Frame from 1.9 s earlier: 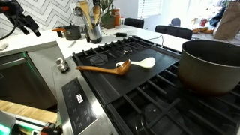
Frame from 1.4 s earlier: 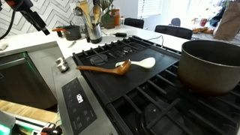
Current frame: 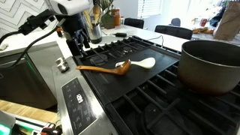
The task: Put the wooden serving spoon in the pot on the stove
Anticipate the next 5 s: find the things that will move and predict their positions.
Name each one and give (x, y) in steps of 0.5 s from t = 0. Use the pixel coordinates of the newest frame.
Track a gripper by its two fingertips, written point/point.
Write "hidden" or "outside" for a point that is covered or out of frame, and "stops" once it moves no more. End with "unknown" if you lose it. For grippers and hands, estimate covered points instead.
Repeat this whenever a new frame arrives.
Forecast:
wooden serving spoon: (108, 70) (108, 70) (108, 70) (108, 70) (108, 69) (109, 67) (109, 67) (109, 66) (110, 64) (110, 62) (113, 57)
gripper: (84, 61)/(88, 49) (87, 61)/(91, 49) (96, 67)/(101, 54) (104, 71)/(110, 58) (111, 74)/(114, 65) (113, 72)/(115, 66) (111, 72)/(113, 66) (111, 72)/(112, 69) (112, 72)/(112, 71) (112, 68)/(113, 67) (115, 65)/(115, 64)

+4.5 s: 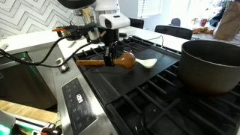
wooden serving spoon: (110, 62) (113, 57) (126, 44) (133, 38) (134, 37) (149, 34) (171, 39) (192, 45) (194, 51) (194, 57) (194, 57)
gripper: (112, 68)/(113, 67) (115, 64)/(115, 63) (126, 53)/(126, 51) (134, 47)/(134, 46) (134, 46)/(134, 45) (146, 43)/(147, 42) (170, 46)/(171, 44) (181, 48)/(184, 44) (179, 48)/(188, 36) (176, 36)/(187, 22) (172, 18)/(174, 7)

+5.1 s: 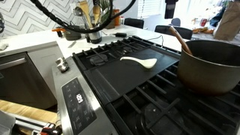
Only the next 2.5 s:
gripper: (169, 19)/(170, 8) (145, 31)/(142, 21) (141, 26)/(136, 18) (108, 18)/(101, 14) (77, 21)/(69, 20) (48, 17)/(36, 19)

